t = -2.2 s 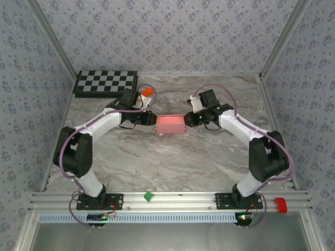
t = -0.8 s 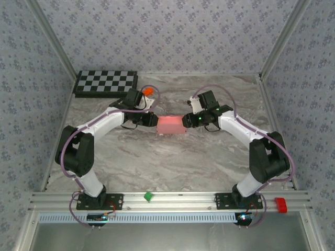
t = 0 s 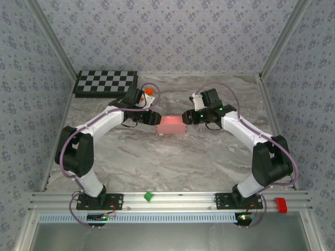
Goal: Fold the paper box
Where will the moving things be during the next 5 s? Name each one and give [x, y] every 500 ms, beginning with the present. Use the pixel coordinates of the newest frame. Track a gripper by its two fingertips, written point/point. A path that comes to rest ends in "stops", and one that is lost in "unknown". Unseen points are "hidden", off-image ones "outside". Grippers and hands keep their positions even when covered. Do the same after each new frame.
robot's left gripper: [153, 119]/[160, 121] [153, 113]/[161, 113] [154, 115]/[161, 114] [154, 116]/[161, 116] [154, 117]/[161, 117] [153, 121]/[160, 121] [153, 122]/[160, 122] [152, 120]/[160, 120] [150, 107]/[163, 112] [158, 107]/[165, 120] [165, 112]/[166, 127]
robot's right gripper: [184, 119]/[191, 117] [182, 111]/[190, 110] [183, 112]/[189, 112] [183, 113]/[189, 113] [184, 118]/[190, 118] [184, 120]/[190, 120] [184, 120]/[190, 120] [182, 116]/[189, 115] [191, 114]/[199, 114] [201, 126]/[209, 126] [203, 127]/[211, 127]

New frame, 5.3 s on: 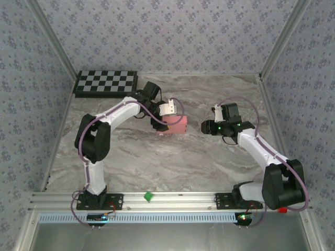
pink paper box: [172, 125] [172, 125] [171, 124] [170, 121] [169, 119] [168, 118] [168, 117] [169, 116] [168, 117] stops
robot's left gripper: [167, 113]/[168, 127] [169, 114]/[170, 126] [169, 117]/[170, 125] [167, 117]/[168, 125] [166, 114]/[167, 121] [165, 111]/[166, 119] [166, 112]/[167, 121] [166, 110]/[168, 123] [167, 114]/[169, 131] [150, 100]/[161, 115] [106, 109]/[126, 112]
robot's right gripper: [203, 127]/[211, 127] [204, 128]/[212, 129] [206, 129]/[214, 129] [206, 129]/[214, 129] [206, 130]/[214, 131] [207, 131]/[215, 132] [208, 132]/[216, 133] [208, 132]/[216, 133] [208, 132]/[216, 133] [209, 132]/[217, 134] [219, 128]/[228, 129]

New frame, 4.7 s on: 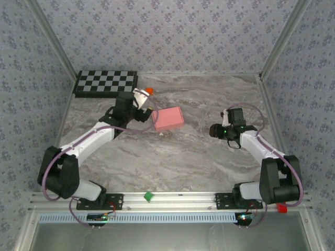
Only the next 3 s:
robot's left gripper: [132, 97]/[148, 108] [94, 115]/[114, 114] [85, 128]/[104, 124] [93, 125]/[111, 124] [97, 121]/[114, 121] [97, 118]/[114, 117] [95, 120]/[113, 119]
robot's right gripper: [212, 131]/[221, 133] [225, 124]/[234, 126] [231, 124]/[242, 127] [229, 120]/[241, 121] [227, 119]/[238, 120] [223, 119]/[240, 119] [223, 119]/[240, 120]

